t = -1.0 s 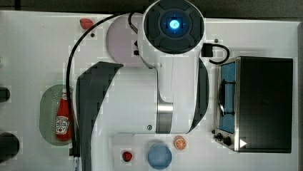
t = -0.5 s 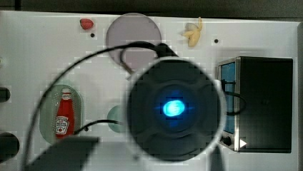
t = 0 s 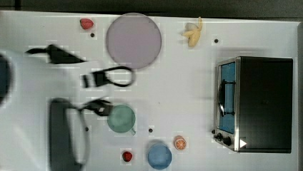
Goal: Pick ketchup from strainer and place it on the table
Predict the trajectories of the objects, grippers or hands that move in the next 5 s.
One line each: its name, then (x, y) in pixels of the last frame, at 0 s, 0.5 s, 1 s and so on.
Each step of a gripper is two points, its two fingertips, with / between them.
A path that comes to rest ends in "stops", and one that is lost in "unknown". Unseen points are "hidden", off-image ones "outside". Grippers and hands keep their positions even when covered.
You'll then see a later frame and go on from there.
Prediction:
red ketchup bottle: hidden (65, 117) (65, 117) (65, 117) (65, 116) (63, 115) (57, 112) (43, 108) (34, 104) (92, 65) (152, 76)
gripper: (104, 104)/(74, 89) (49, 119)/(20, 115) (41, 123)/(14, 124) (68, 125)/(46, 124) (72, 127)/(51, 126) (69, 123)/(52, 122) (62, 120)/(47, 118) (41, 120)/(23, 116) (37, 116)/(17, 111) (93, 74)/(75, 65) (168, 75)/(155, 62)

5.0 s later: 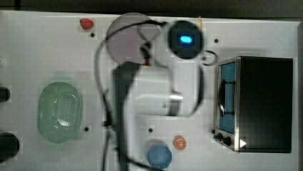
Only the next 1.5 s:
gripper: (164, 73)/(151, 60) (174, 97)/(163, 85) (163, 103)/(152, 93) (161, 112)/(146, 99)

